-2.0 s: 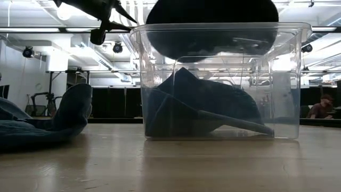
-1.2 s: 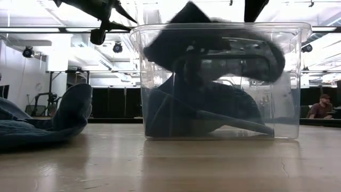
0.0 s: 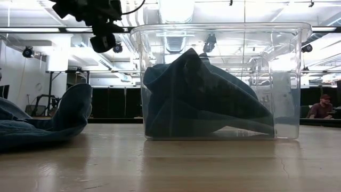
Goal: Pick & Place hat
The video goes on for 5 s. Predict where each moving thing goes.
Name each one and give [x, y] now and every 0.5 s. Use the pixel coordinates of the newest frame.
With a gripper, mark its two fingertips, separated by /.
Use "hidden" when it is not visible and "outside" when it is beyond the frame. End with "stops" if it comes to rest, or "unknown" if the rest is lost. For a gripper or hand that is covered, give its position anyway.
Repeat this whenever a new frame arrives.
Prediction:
dark blue fabric hat: [40, 122] [40, 122] [40, 122] [40, 122] [45, 122] [58, 125] [64, 81] [65, 22] hidden hidden hidden
left black gripper: [119, 19]/[124, 30] [104, 59]/[102, 60] [93, 93]/[83, 87] [93, 110]/[76, 101] [92, 110]/[76, 102] [81, 108]/[73, 104] [74, 72]/[68, 71] [69, 26]/[64, 25] outside outside outside

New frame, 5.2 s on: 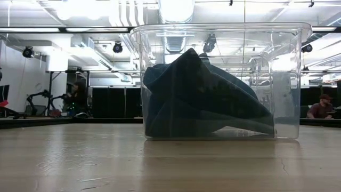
dark blue fabric hat: hidden hidden hidden hidden hidden hidden hidden [172, 4] [189, 22] [209, 42] [216, 56]
right black gripper: outside outside outside outside outside outside outside outside outside [241, 33]/[238, 32] [244, 54]/[240, 53]

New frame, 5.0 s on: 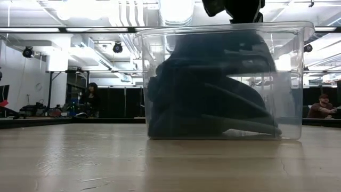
dark blue fabric hat: [216, 56] [214, 66] stops
left black gripper: outside outside outside outside [150, 27]/[148, 28] [140, 24]/[138, 26] [120, 29]/[118, 31] [102, 29]/[101, 32] [95, 38]/[93, 40] [87, 27]/[86, 30] [83, 34]/[82, 37]
right black gripper: [244, 54]/[240, 53] [230, 28]/[227, 26] [250, 18]/[247, 17] [280, 20]/[277, 19] [265, 22]/[265, 23] [257, 18]/[259, 20] [260, 29]/[262, 32] [264, 34]/[266, 36] [272, 43]/[274, 45] [275, 42]/[277, 44] [275, 42]/[277, 44]

